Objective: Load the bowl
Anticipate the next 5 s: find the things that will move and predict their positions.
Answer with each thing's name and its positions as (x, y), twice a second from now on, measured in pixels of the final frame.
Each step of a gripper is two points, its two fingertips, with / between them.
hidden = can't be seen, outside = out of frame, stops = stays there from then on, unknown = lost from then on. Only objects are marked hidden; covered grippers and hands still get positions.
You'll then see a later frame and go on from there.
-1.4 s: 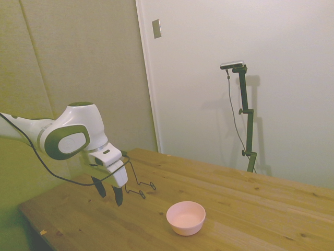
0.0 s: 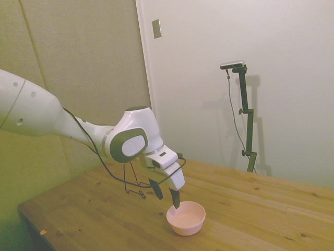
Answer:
pink bowl: (186, 218) (186, 218) (186, 218) (186, 219) (183, 206) (174, 194) (159, 184) (144, 174) (137, 171) (137, 173) (137, 176)
gripper: (176, 204)/(161, 196) (182, 212)/(168, 203) (183, 214)/(172, 207) (180, 213)/(175, 210) (178, 207)/(178, 207) (159, 176)/(159, 176) (141, 164)/(141, 164) (130, 159)/(130, 159) (129, 160)/(129, 160) (129, 161)/(129, 161) (129, 164)/(129, 164)

